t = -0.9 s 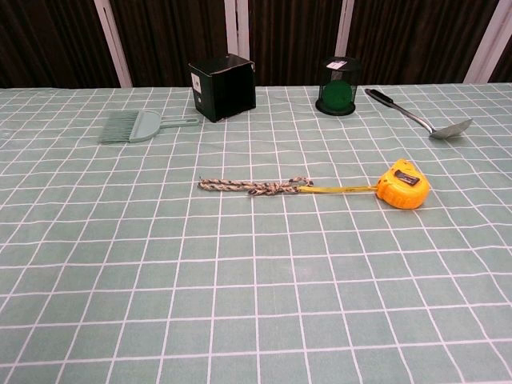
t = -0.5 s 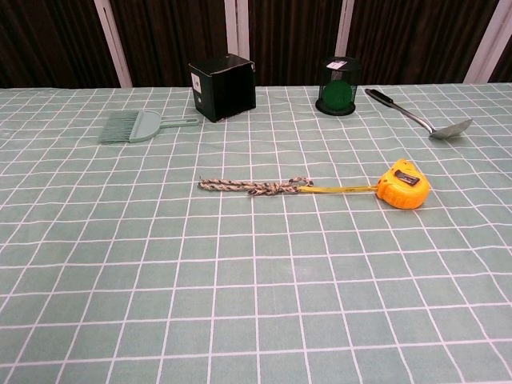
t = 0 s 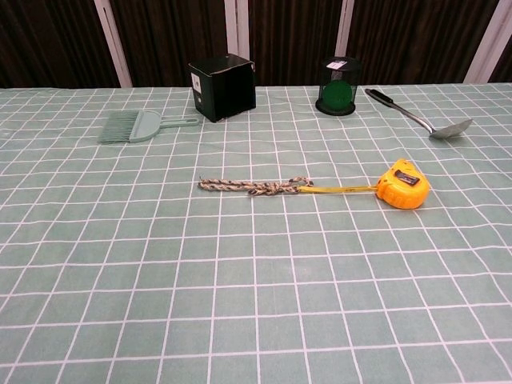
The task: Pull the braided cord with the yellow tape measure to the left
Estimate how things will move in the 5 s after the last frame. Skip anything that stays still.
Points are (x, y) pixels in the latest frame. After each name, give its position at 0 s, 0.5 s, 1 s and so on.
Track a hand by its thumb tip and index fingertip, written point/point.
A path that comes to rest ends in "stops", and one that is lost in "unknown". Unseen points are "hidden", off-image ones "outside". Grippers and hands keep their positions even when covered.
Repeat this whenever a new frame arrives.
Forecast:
braided cord: (258, 186) (258, 186) (258, 186) (258, 186) (258, 186) (258, 186) (258, 186) (259, 184) (230, 158) (159, 135) (57, 124)
yellow tape measure: (398, 185) (398, 185) (398, 185) (398, 185) (398, 185) (398, 185) (398, 185) (398, 185) (367, 184) (296, 182) (189, 181)
five-fingered robot hand: outside (116, 141)/(138, 109) (182, 164)/(194, 145) (206, 185)/(214, 172) (217, 194)/(223, 183) (217, 193)/(221, 183) (217, 190)/(220, 182) (217, 182)/(220, 175) (184, 151)/(187, 144) (111, 121)/(114, 114) outside

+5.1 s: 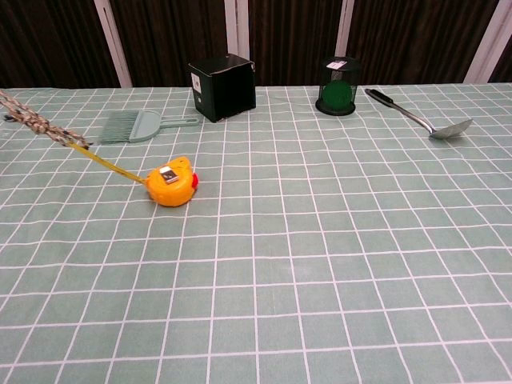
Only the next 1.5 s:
braided cord: (36, 122) (10, 139) hidden (1, 183)
yellow tape measure: (166, 181) (102, 182) (79, 184) (72, 185)

